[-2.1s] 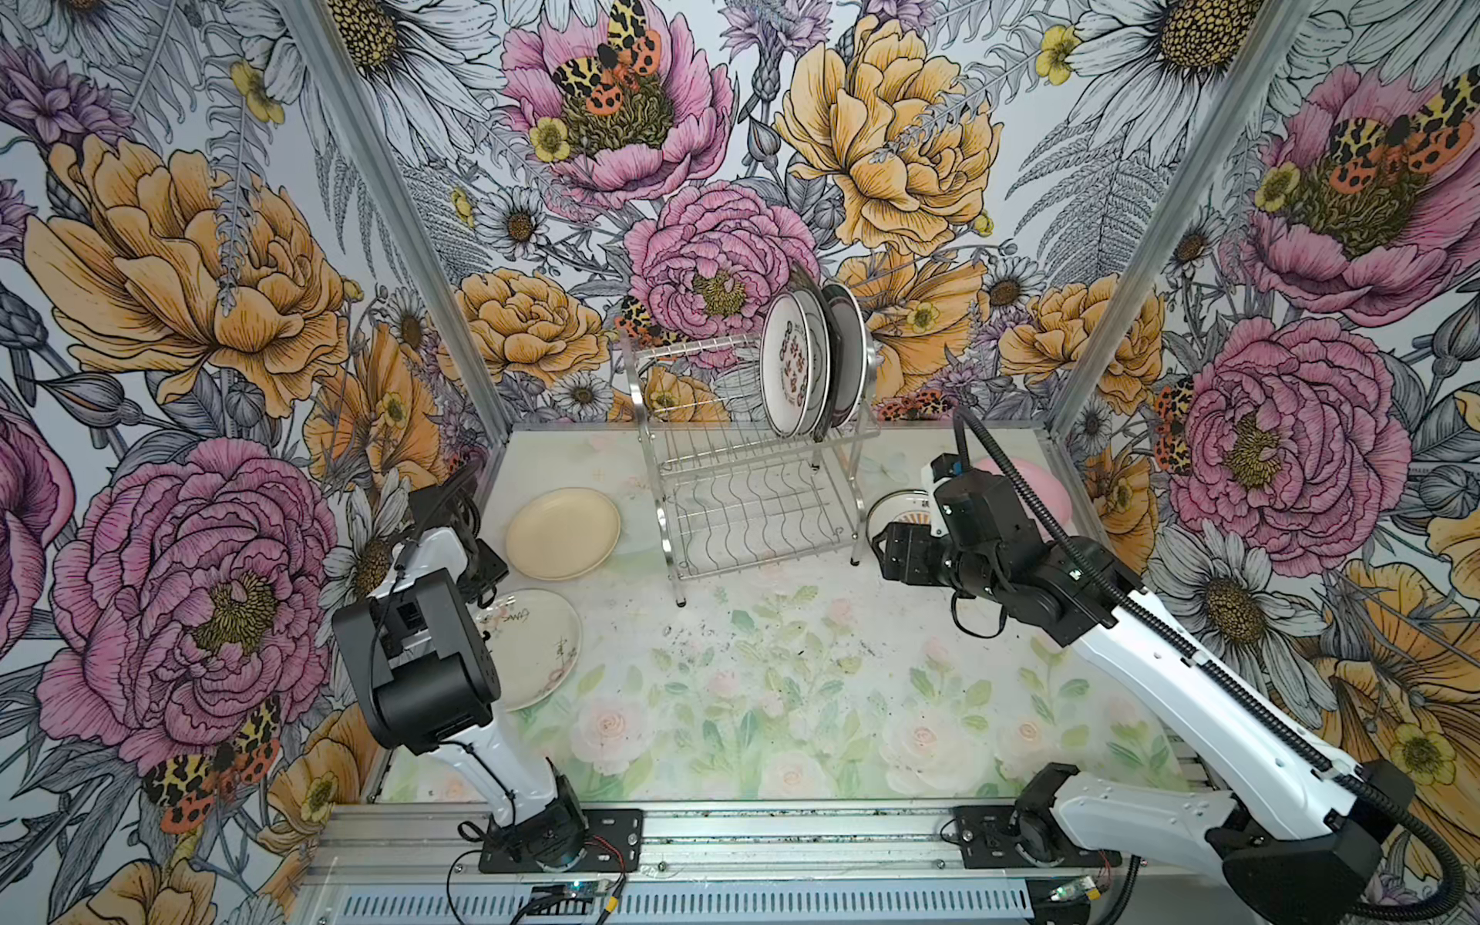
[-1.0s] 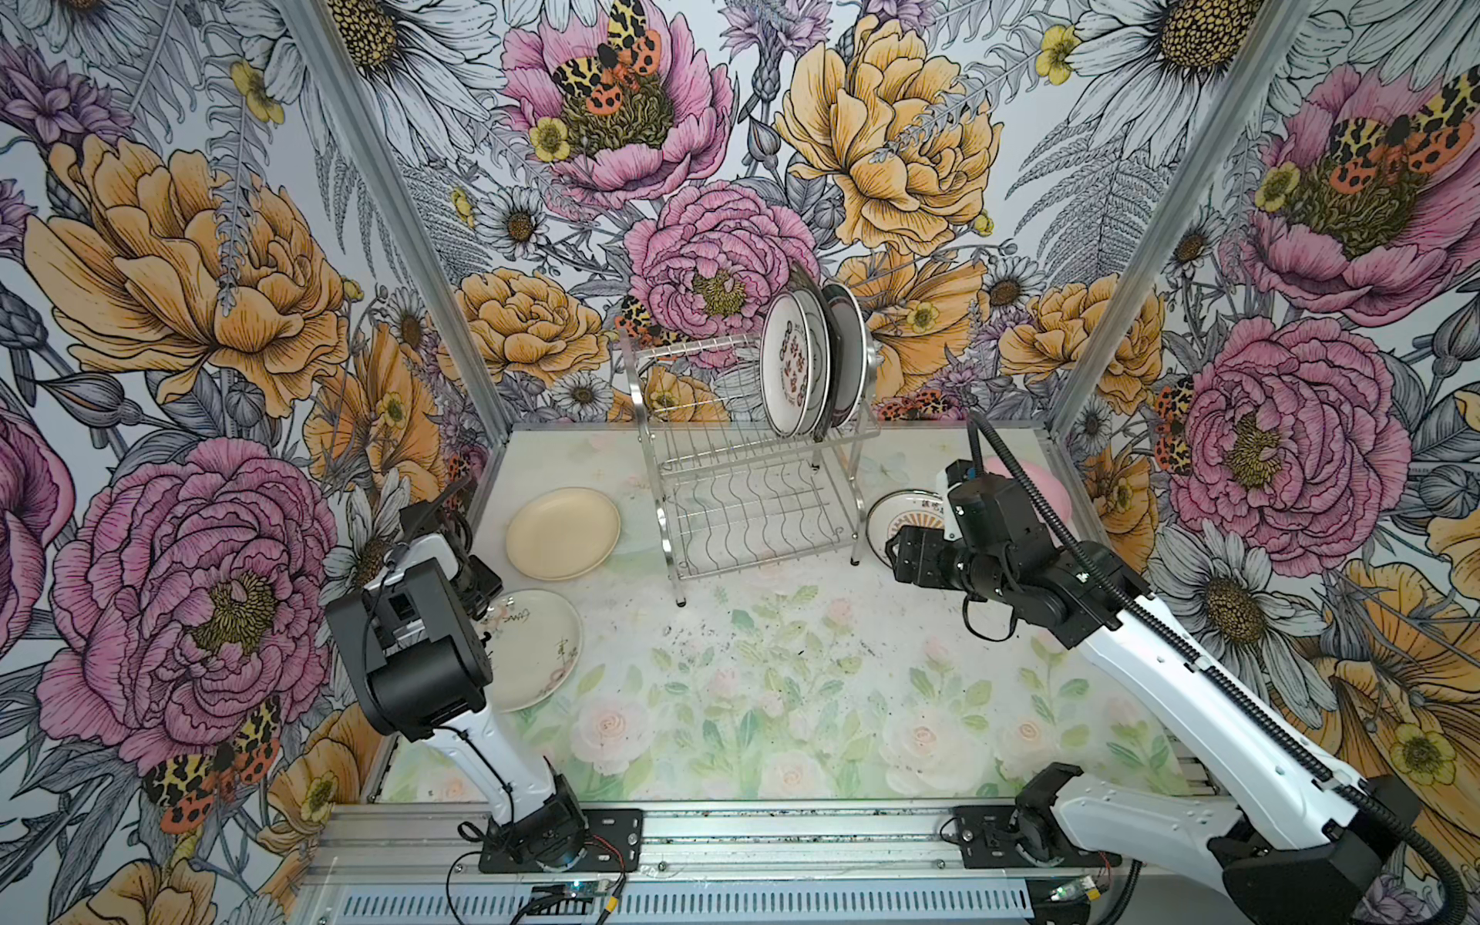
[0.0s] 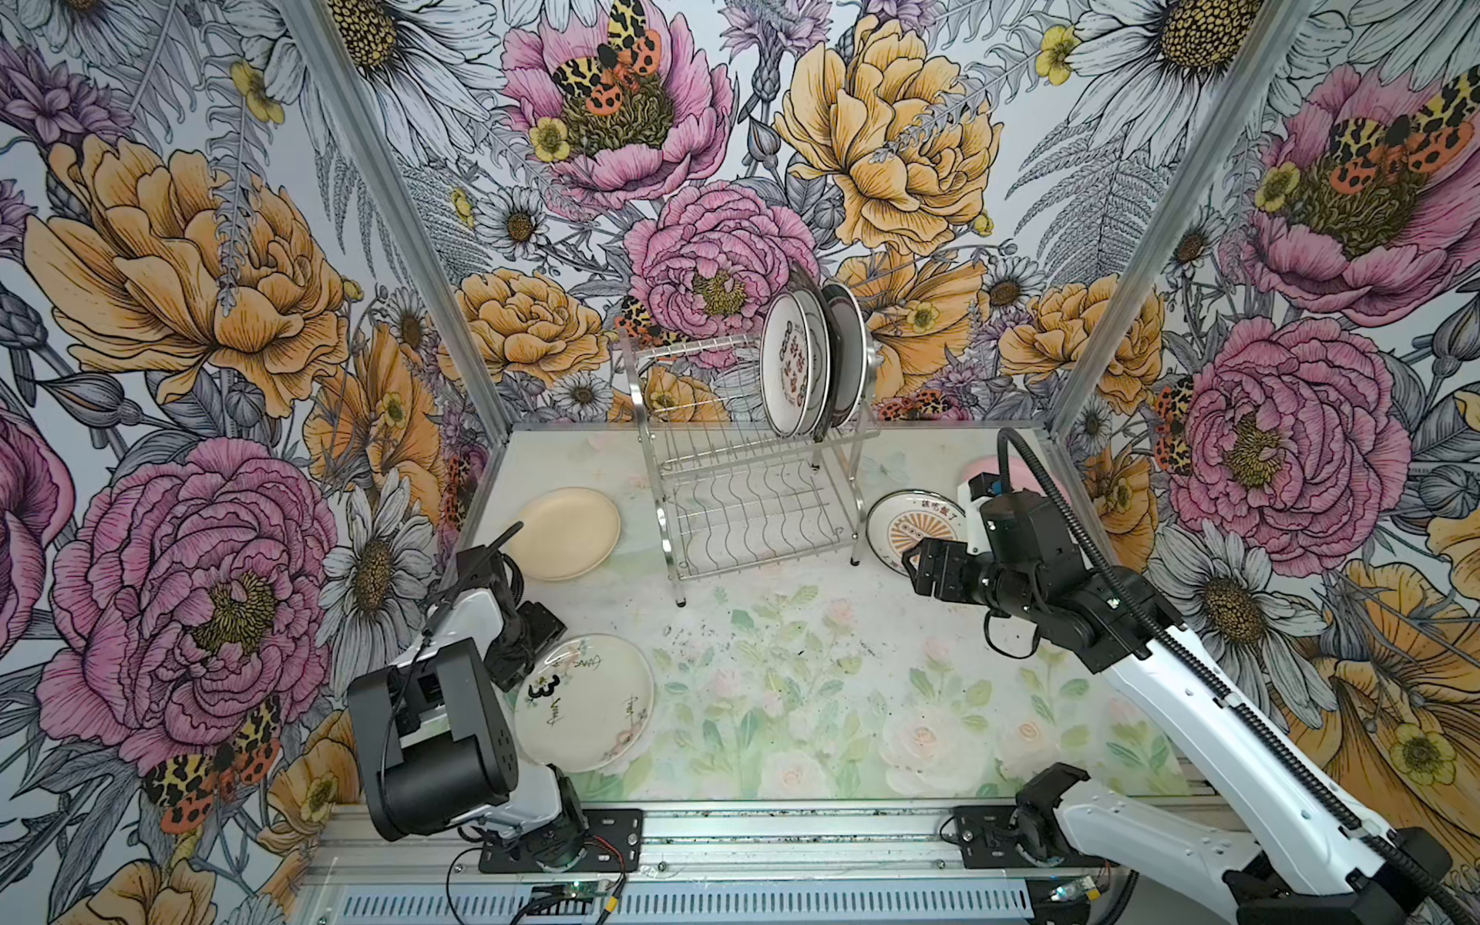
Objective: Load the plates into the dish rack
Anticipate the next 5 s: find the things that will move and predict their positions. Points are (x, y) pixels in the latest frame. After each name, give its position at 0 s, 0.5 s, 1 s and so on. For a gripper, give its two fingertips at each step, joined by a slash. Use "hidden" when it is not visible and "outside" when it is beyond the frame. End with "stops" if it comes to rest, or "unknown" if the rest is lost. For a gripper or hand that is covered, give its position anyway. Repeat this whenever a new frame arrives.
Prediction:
cream plate with floral pattern: (585, 703) (595, 703) (659, 712) (727, 717) (752, 717) (754, 717) (762, 714) (777, 709) (786, 695) (806, 662) (822, 638)
left gripper: (553, 650)/(534, 668) (560, 653)/(541, 679) (619, 667)/(599, 696) (690, 683)/(670, 709) (716, 693)/(702, 713) (718, 698)/(709, 714) (724, 699)/(717, 712) (733, 700)/(726, 711) (742, 684)/(737, 696) (758, 652)/(753, 662) (771, 628)/(766, 637)
right gripper: (902, 553)/(911, 571) (914, 554)/(922, 573) (916, 560)/(923, 577) (914, 565)/(921, 581) (912, 568)/(919, 584) (908, 572)/(915, 587) (903, 577)/(910, 591) (898, 583)/(905, 597) (887, 593)/(892, 605) (864, 602)/(869, 612) (852, 606)/(857, 615)

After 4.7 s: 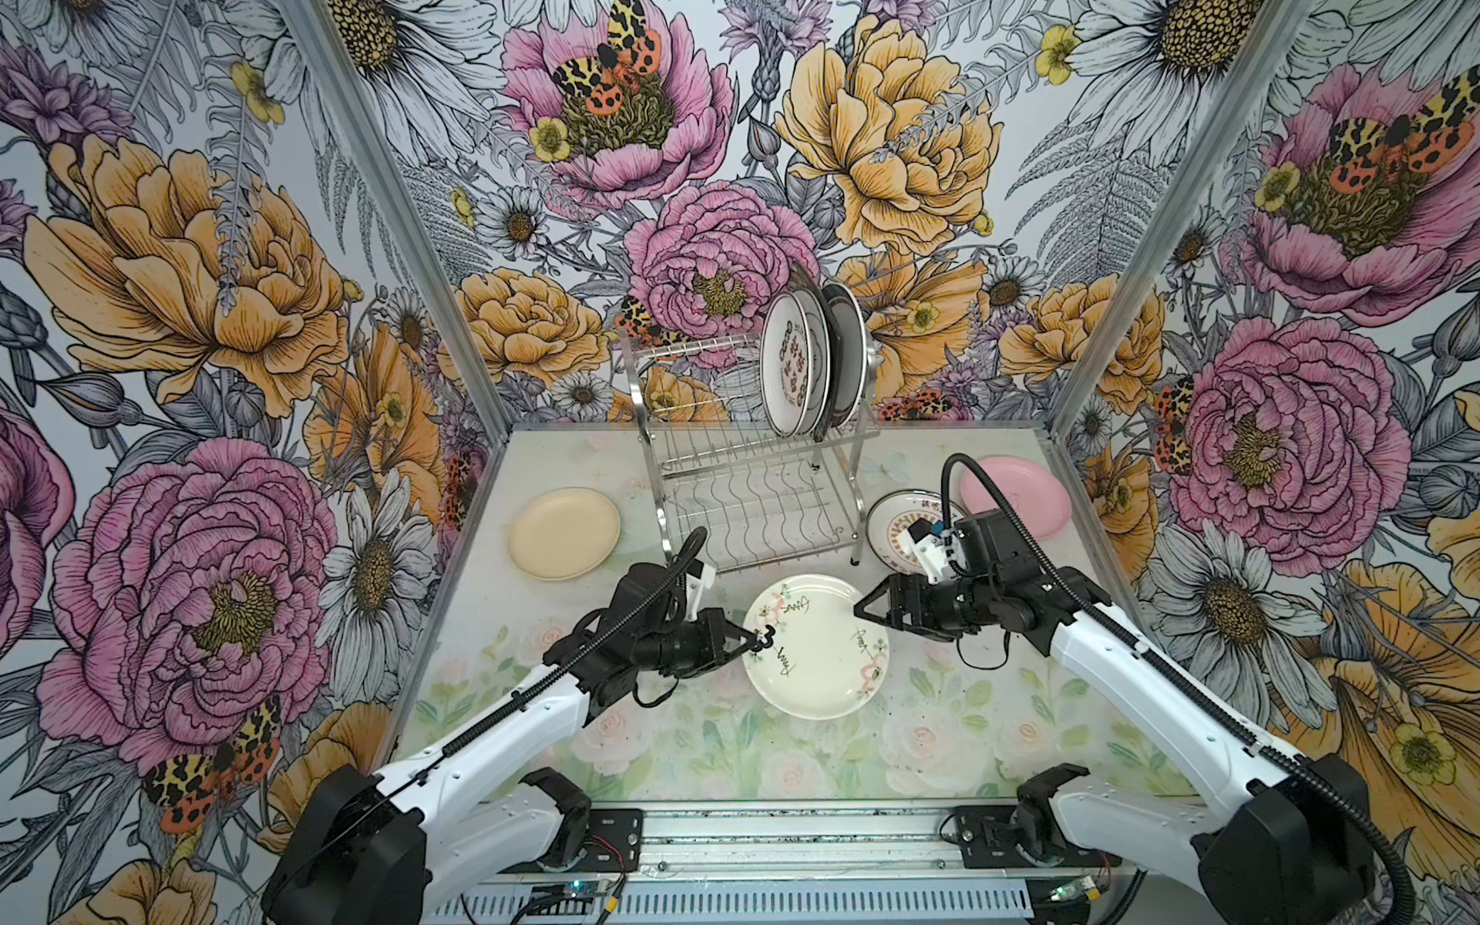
cream plate with floral pattern: (816, 645) (826, 634) (828, 627) (839, 604) (851, 580) (828, 476) (793, 368) (776, 361) (764, 358) (770, 365) (772, 368)
left gripper: (765, 636)/(761, 645) (775, 622)/(770, 631) (777, 615)/(772, 624) (754, 604)/(748, 613) (731, 592)/(724, 601) (728, 601)/(721, 610) (721, 606)/(715, 615) stops
right gripper: (853, 606)/(858, 615) (851, 606)/(856, 615) (853, 601)/(858, 610) (866, 579)/(871, 589) (879, 557)/(883, 567) (860, 456)/(867, 465) (821, 358)/(830, 365) (782, 357)/(794, 360) (752, 357)/(766, 357) stops

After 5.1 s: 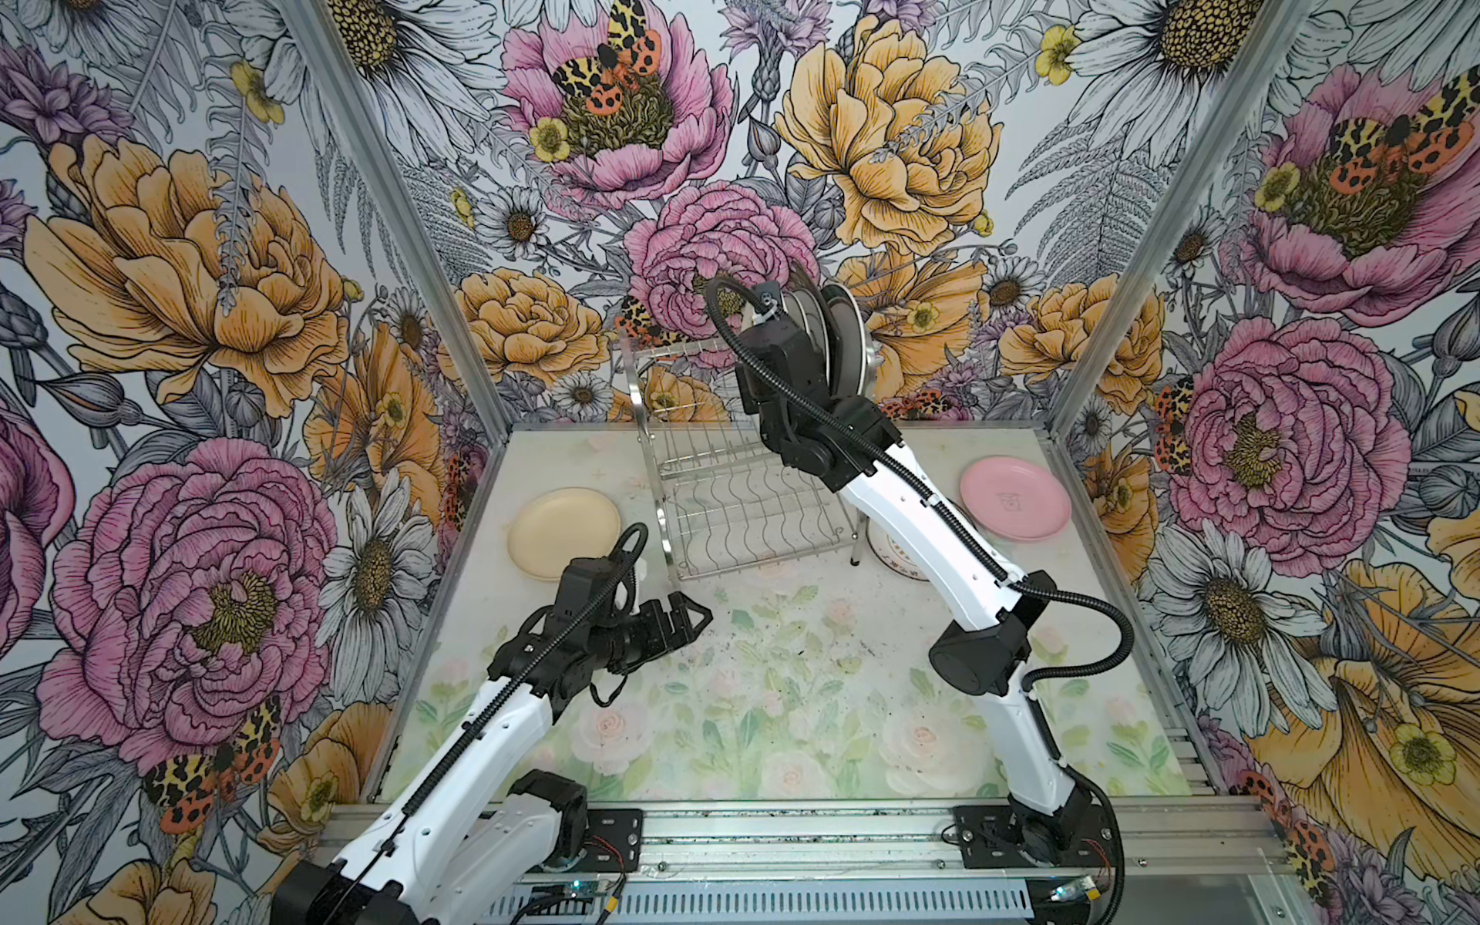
white plate with orange sunburst: (920, 534) (920, 534) (920, 534) (920, 534) (920, 534) (920, 534) (920, 534) (920, 534) (919, 533) (920, 534) (948, 516)
left gripper: (712, 613)/(705, 622) (712, 610)/(705, 620) (714, 612)/(707, 622) (727, 618)/(720, 627) (739, 610)/(732, 619) (748, 607)/(741, 616) (752, 603)/(745, 612) (755, 597)/(748, 606) (756, 592)/(749, 601) (758, 590)/(752, 599) (770, 592)/(763, 601)
right gripper: (749, 365)/(772, 365) (754, 363)/(777, 363) (806, 398)/(819, 409) (873, 473)/(882, 493) (930, 537)/(940, 558) (955, 552)/(977, 582) (957, 555)/(976, 583) (954, 552)/(967, 572) (953, 553)/(962, 564) (955, 555)/(962, 562) (985, 543)/(992, 550)

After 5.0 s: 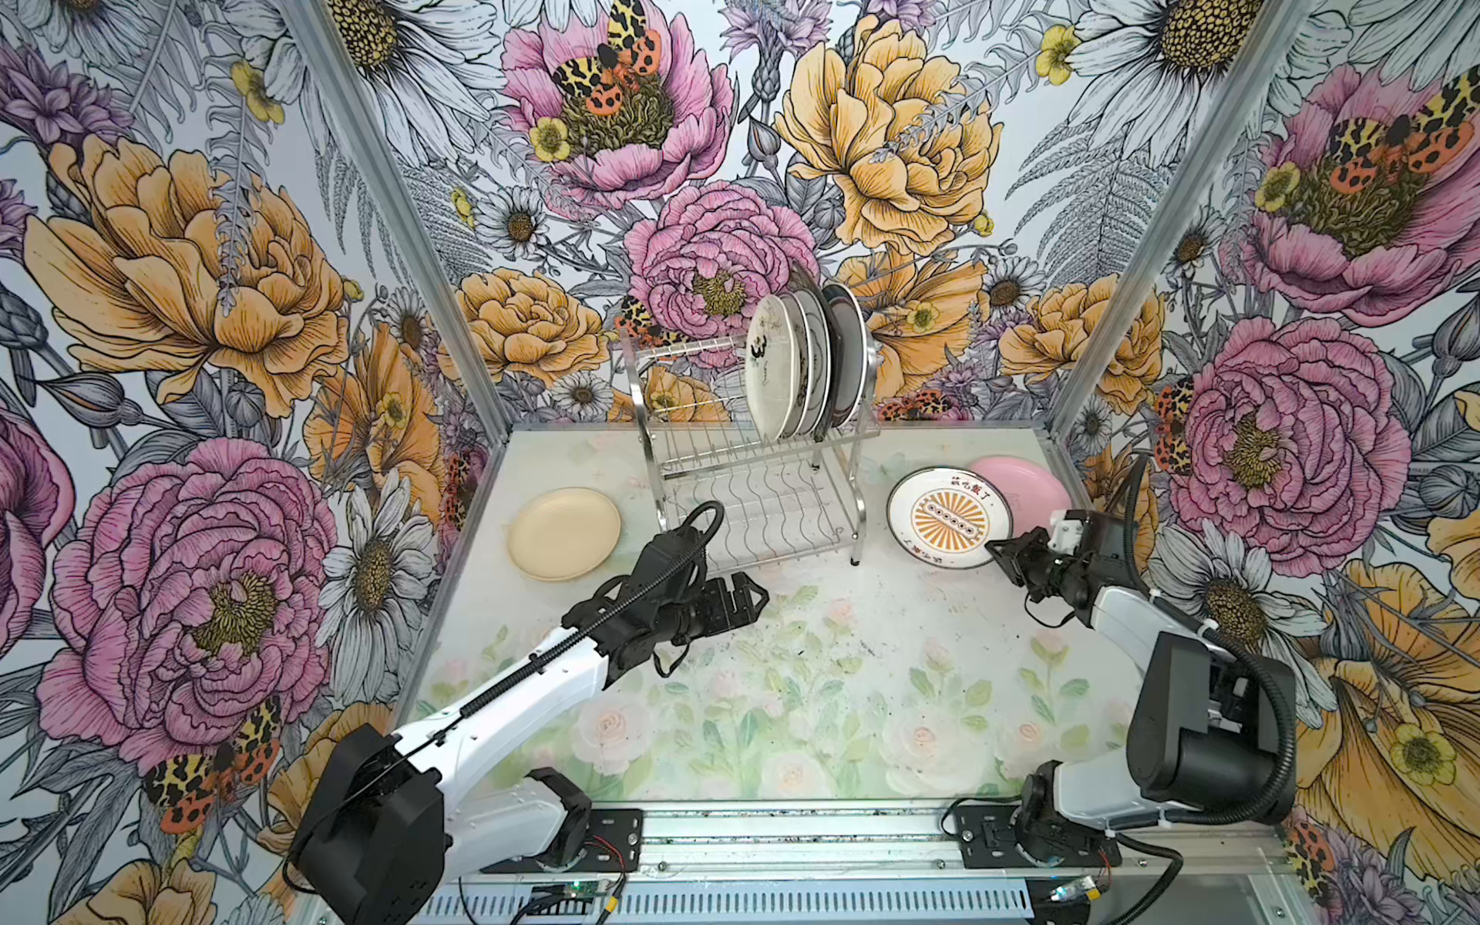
white plate with orange sunburst: (948, 516) (939, 513) (894, 536) (848, 558) (833, 565) (837, 561) (841, 558) (825, 513) (786, 431) (752, 358) (747, 351)
left gripper: (770, 592)/(763, 601) (784, 580)/(777, 590) (784, 569)/(778, 578) (784, 557)/(779, 567) (779, 552)/(775, 561) (772, 551)/(767, 561) (765, 551)/(760, 560) (720, 557)/(715, 567) (696, 567)/(688, 588) (692, 573)/(683, 601) (690, 573)/(682, 601)
right gripper: (985, 543)/(992, 550) (980, 541)/(985, 550) (940, 553)/(945, 562) (900, 564)/(904, 573) (881, 563)/(886, 573) (877, 554)/(881, 564) (873, 545)/(877, 555) (855, 496)/(861, 506) (814, 425)/(823, 435) (764, 374)/(775, 378) (743, 360)/(756, 361)

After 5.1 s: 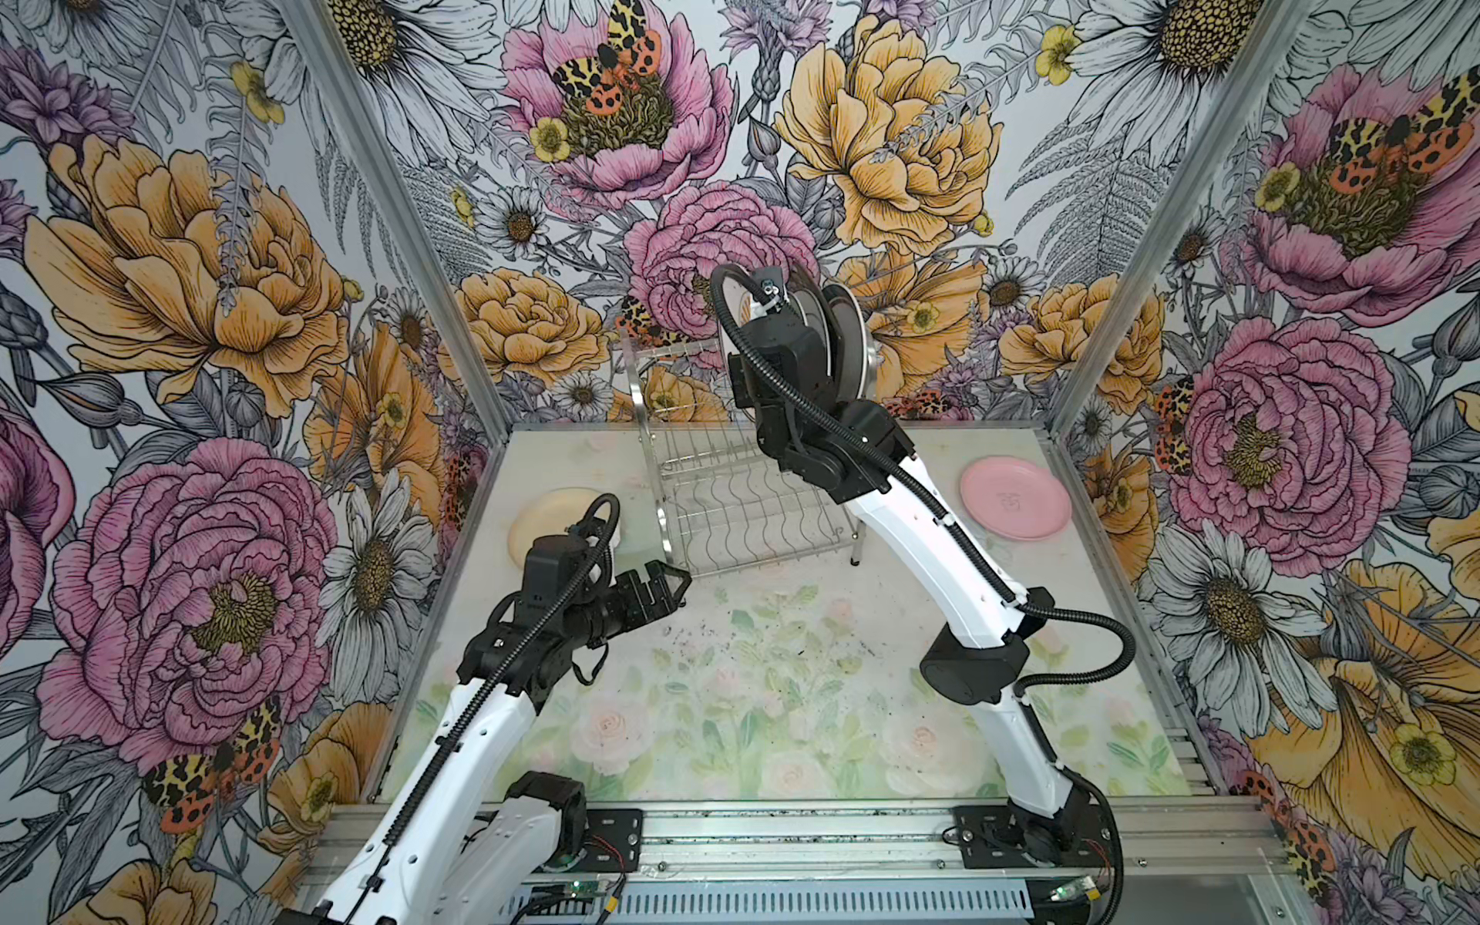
left gripper: (689, 573)/(682, 601) (689, 573)/(682, 601) (689, 573)/(682, 601) (687, 573)/(682, 601) (687, 573)/(682, 601) (685, 575)/(682, 603) (696, 585)/(692, 607) (710, 597)/(705, 612) (722, 605)/(715, 617) stops
right gripper: (740, 358)/(754, 358) (742, 361)/(756, 361) (735, 375)/(749, 375) (728, 379)/(752, 379) (724, 379)/(747, 379) (745, 416)/(764, 420) (821, 444)/(830, 457) (911, 470)/(908, 494) (965, 485)/(956, 514) stops

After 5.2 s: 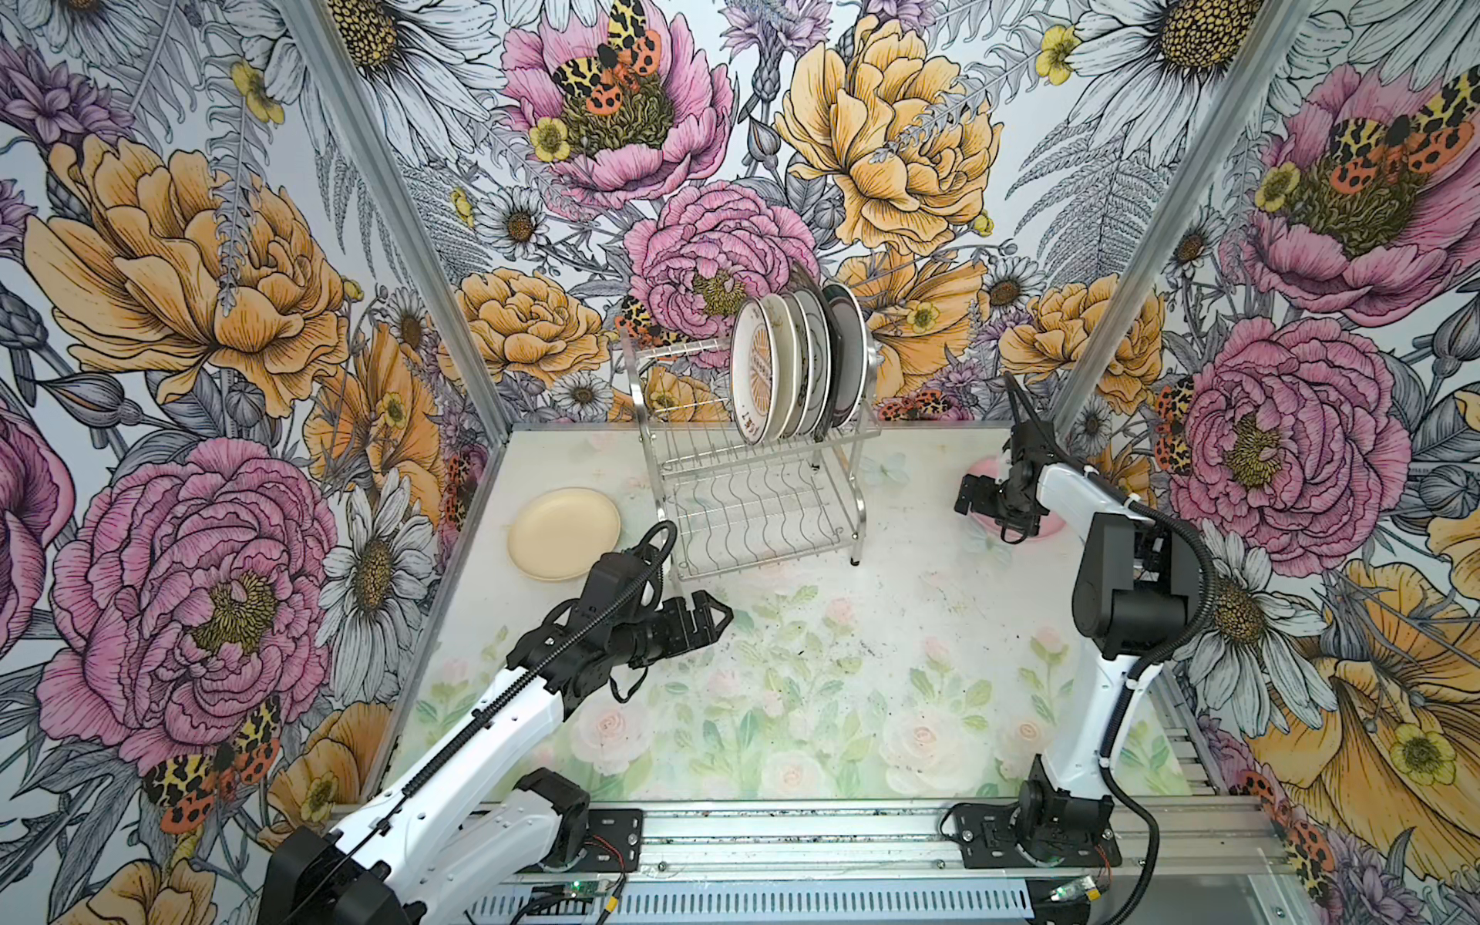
pink plate: (1013, 497) (1014, 499) (1014, 500) (1015, 502) (1005, 522) (995, 542) (985, 562) (954, 600) (929, 626) stops
right gripper: (964, 481)/(957, 511) (961, 486)/(954, 516) (958, 492)/(951, 520) (955, 497)/(948, 525) (937, 519)/(933, 547) (920, 540)/(917, 570) (902, 562)/(902, 592) (866, 612)/(872, 646) (839, 646)/(848, 682) (902, 628)/(902, 661) (985, 601)/(974, 629)

